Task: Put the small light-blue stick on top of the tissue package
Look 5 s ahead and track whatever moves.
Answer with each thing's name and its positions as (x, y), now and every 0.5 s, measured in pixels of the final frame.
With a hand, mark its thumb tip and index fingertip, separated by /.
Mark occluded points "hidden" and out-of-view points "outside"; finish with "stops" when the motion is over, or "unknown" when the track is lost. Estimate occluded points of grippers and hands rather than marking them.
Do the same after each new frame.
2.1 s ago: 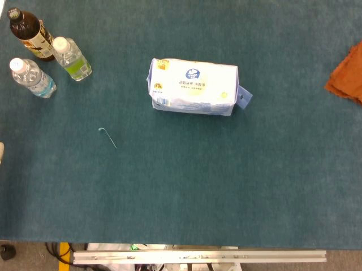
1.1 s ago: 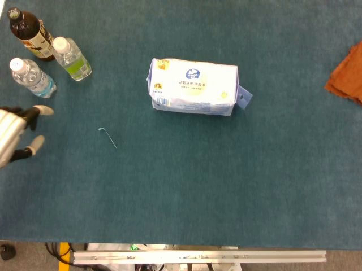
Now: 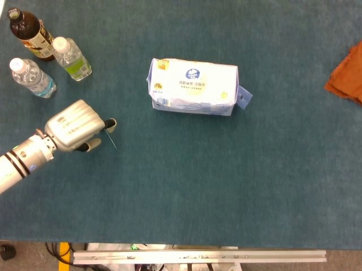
small light-blue stick: (108, 137) (108, 137) (108, 137) (108, 137) (108, 138) (109, 139) (110, 140) (112, 135) (130, 129) (155, 121) (173, 107)
silver five-fingered robot hand: (100, 141)/(110, 130) (102, 143)/(112, 134) (105, 145)/(112, 137) (108, 144)/(113, 138) (109, 146)/(112, 140) (111, 146)/(113, 141) (113, 145)/(114, 141) (115, 139)/(115, 135) (133, 132)/(135, 127) (158, 124)/(160, 120) (176, 110)/(179, 106)

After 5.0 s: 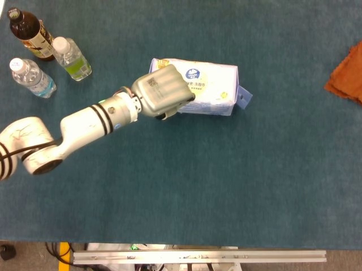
small light-blue stick: (173, 107) (186, 97) (194, 94) (194, 93) (192, 93) (191, 92) (190, 91) (188, 88) (187, 87) (185, 85) (184, 85)
silver five-fingered robot hand: (176, 110)/(179, 106) (187, 100)/(190, 94) (191, 98)/(197, 91) (192, 89)/(201, 80) (181, 94)/(195, 82) (172, 99)/(190, 85) (166, 98)/(185, 84) (161, 95)/(178, 82) stops

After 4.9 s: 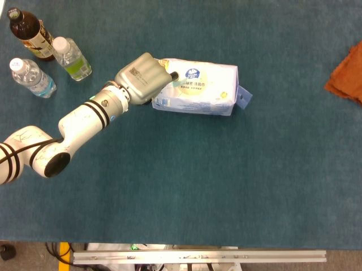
silver five-fingered robot hand: (160, 93)/(175, 80) (162, 97)/(177, 84) (165, 99)/(179, 87) (160, 97)/(174, 85) (159, 96)/(172, 85) (160, 98)/(174, 85) (163, 99)/(179, 85) (165, 98)/(179, 85) (164, 95)/(177, 81) (159, 93)/(172, 79) (156, 96)/(170, 83)

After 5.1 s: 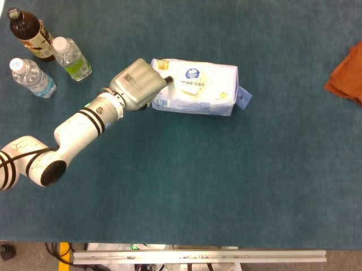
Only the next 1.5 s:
silver five-fingered robot hand: (156, 97)/(170, 84) (148, 93)/(165, 77) (105, 90)/(122, 63) (35, 100)/(41, 66)

